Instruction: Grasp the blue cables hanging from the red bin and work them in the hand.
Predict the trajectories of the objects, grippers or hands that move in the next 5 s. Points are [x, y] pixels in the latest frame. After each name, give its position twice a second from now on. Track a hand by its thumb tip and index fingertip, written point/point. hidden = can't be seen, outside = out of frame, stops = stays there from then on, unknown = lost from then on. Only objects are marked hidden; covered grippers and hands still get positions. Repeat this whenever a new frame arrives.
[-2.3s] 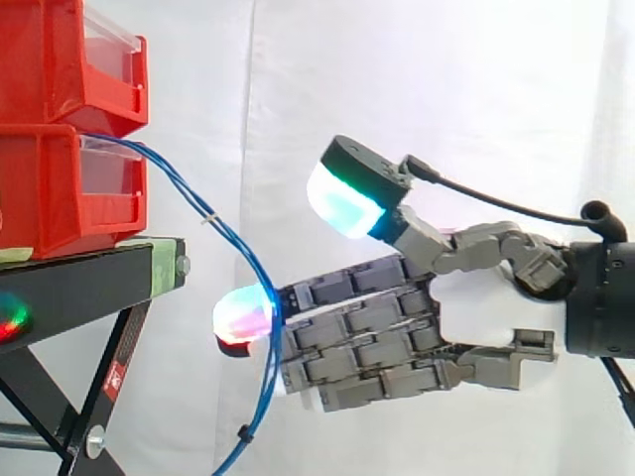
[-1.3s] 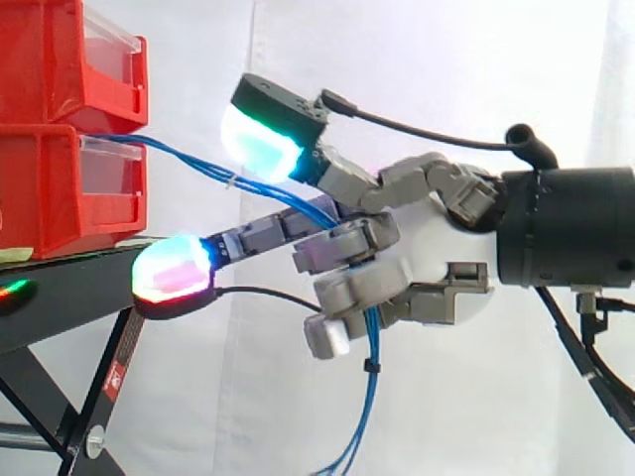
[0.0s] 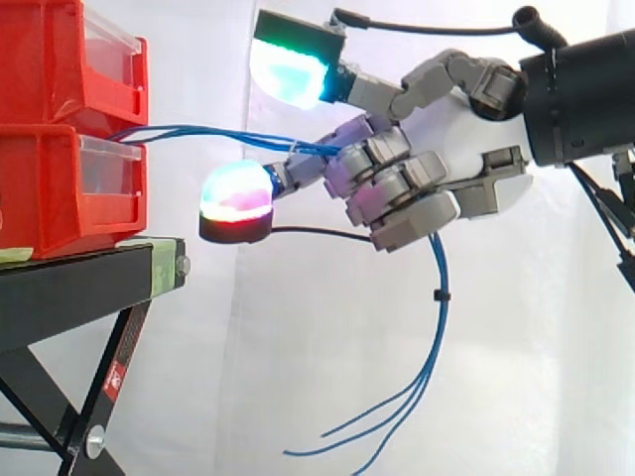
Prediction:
blue cable bundle: [355, 276] [357, 250] [360, 247] [356, 234] [351, 218] [348, 210] [340, 186] [345, 184] [347, 184] [345, 208] [340, 188]
five-fingered robot hand: [268, 72]/[220, 193] [255, 48]/[216, 152] [274, 77]/[246, 165] [273, 72]/[249, 156] [265, 55]/[244, 140] [261, 72]/[242, 129] [250, 41]/[228, 97] [244, 22]/[241, 69] [250, 9]/[261, 60] [256, 61]/[267, 107] [249, 53]/[252, 92]

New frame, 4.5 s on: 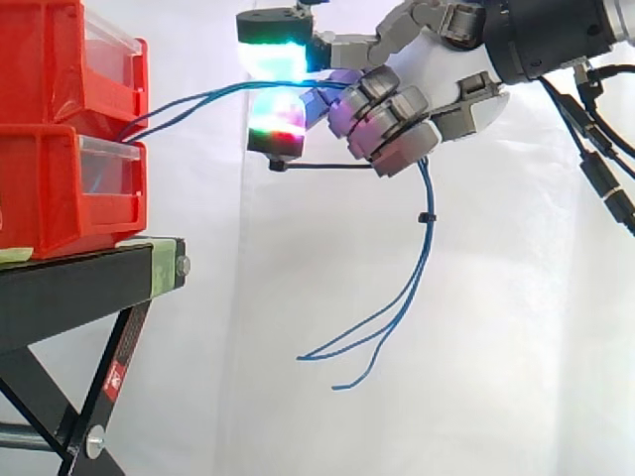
blue cable bundle: [345, 208] [340, 188] [337, 180] [324, 179] [317, 181] [314, 180] [309, 176] [305, 174] [301, 174] [307, 172] [308, 175]
five-fingered robot hand: [256, 61]/[267, 107] [249, 53]/[252, 92] [246, 48]/[241, 87] [235, 35]/[216, 77] [227, 28]/[201, 74] [227, 33]/[196, 76] [223, 28]/[189, 72] [222, 31]/[190, 72] [231, 43]/[190, 74] [227, 23]/[198, 61] [224, 26]/[201, 62]

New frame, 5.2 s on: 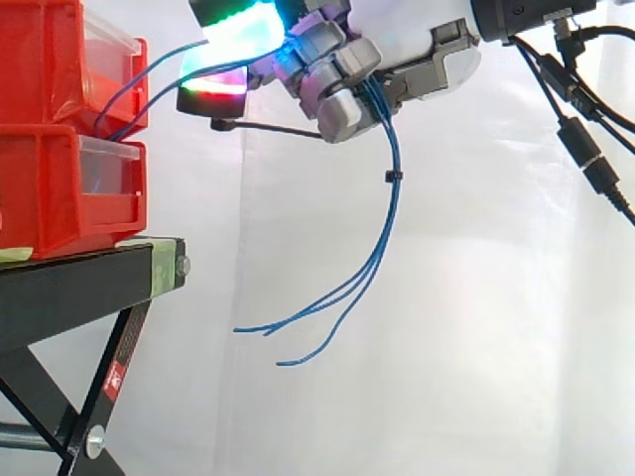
blue cable bundle: [307, 178] [284, 155] [278, 150] [289, 153] [301, 154] [314, 154] [319, 163] [318, 177] [323, 187] [328, 188] [329, 189]
five-fingered robot hand: [225, 39]/[199, 68] [253, 76]/[198, 35] [258, 82]/[193, 23] [247, 61]/[191, 27] [236, 37]/[193, 31] [225, 13]/[194, 36] [222, 2]/[197, 36] [225, 1]/[202, 33] [225, 0]/[204, 26] [220, 0]/[199, 17] [216, 0]/[195, 17]

